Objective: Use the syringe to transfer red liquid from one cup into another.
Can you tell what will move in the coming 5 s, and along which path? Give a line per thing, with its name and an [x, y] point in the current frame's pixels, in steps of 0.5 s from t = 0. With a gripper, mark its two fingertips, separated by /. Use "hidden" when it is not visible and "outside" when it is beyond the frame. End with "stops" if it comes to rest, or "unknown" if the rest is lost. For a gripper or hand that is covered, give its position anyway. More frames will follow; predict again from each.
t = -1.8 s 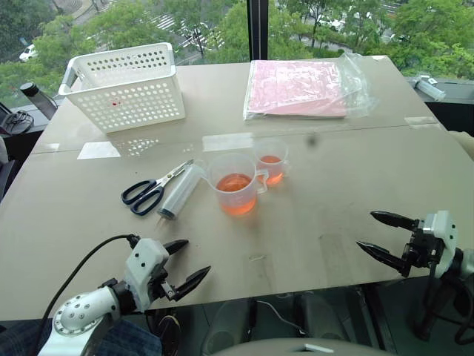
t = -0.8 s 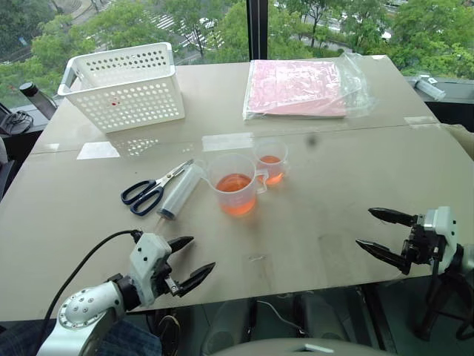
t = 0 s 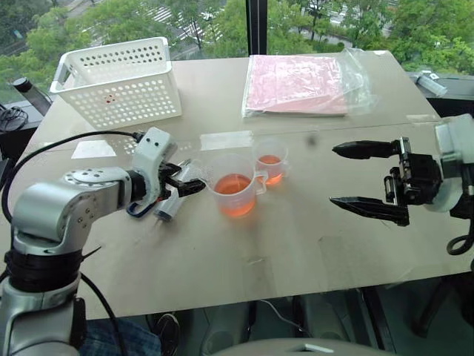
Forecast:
clear plastic syringe: [180, 192] [180, 192] [180, 192] [177, 193] [175, 193] [175, 191] [175, 189] [182, 143] [187, 81] [207, 99] [224, 140]
left gripper: [182, 168]/[206, 185] [179, 174]/[198, 187] [178, 173]/[193, 185] [181, 171]/[195, 186] [184, 172]/[197, 189] [182, 173]/[194, 187] [180, 174]/[192, 184] [190, 132]/[198, 139] [187, 66]/[202, 72] [207, 82]/[223, 95] [224, 129]/[239, 142]
right gripper: [332, 150]/[329, 199] [334, 149]/[328, 196] [334, 147]/[326, 192] [336, 149]/[326, 193] [337, 153]/[328, 196] [337, 153]/[328, 196] [338, 152]/[328, 196] [338, 150]/[328, 195] [335, 138]/[326, 183] [337, 82]/[319, 121] [313, 40]/[287, 69]

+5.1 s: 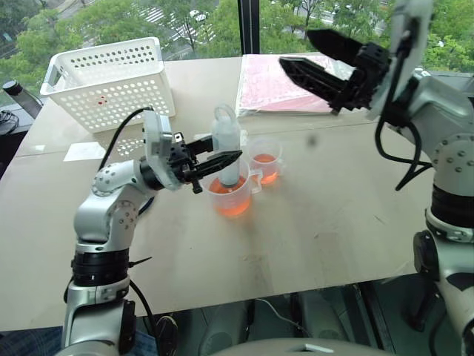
clear plastic syringe: [227, 149] [228, 154] [229, 158] [228, 157] [226, 156] [224, 154] [224, 150] [227, 152] [220, 98] [245, 89] [257, 97]
left gripper: [227, 139]/[242, 152] [228, 143]/[243, 156] [230, 148]/[244, 159] [228, 147]/[243, 159] [227, 146]/[241, 158] [224, 145]/[238, 156] [224, 145]/[238, 157] [227, 148]/[241, 159] [221, 93]/[239, 106] [245, 83]/[261, 94] [257, 90]/[273, 101]
right gripper: [307, 33]/[279, 59] [280, 65]/[254, 88] [253, 96]/[228, 117] [244, 103]/[223, 120] [233, 111]/[218, 123] [221, 114]/[211, 123] [223, 105]/[213, 113] [233, 92]/[218, 104] [255, 76]/[243, 87] [272, 55]/[258, 63] [282, 44]/[267, 54]

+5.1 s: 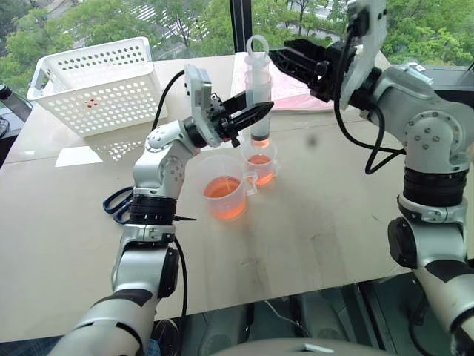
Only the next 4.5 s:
clear plastic syringe: [258, 99] [260, 101] [261, 103] [261, 105] [261, 105] [264, 116] [257, 106] [240, 115] [206, 145] [171, 176]
left gripper: [258, 92]/[274, 103] [260, 95]/[275, 105] [261, 97]/[276, 107] [261, 98]/[276, 109] [261, 98]/[276, 108] [264, 102]/[278, 113] [256, 92]/[272, 103] [240, 100]/[255, 109] [208, 131]/[221, 138] [176, 161]/[187, 166]
right gripper: [284, 42]/[268, 53] [278, 46]/[264, 56] [272, 47]/[260, 56] [267, 49]/[257, 57] [266, 49]/[256, 57] [270, 65]/[261, 71] [265, 63]/[253, 72] [280, 72]/[266, 82] [313, 117]/[301, 126] [346, 162]/[336, 171]

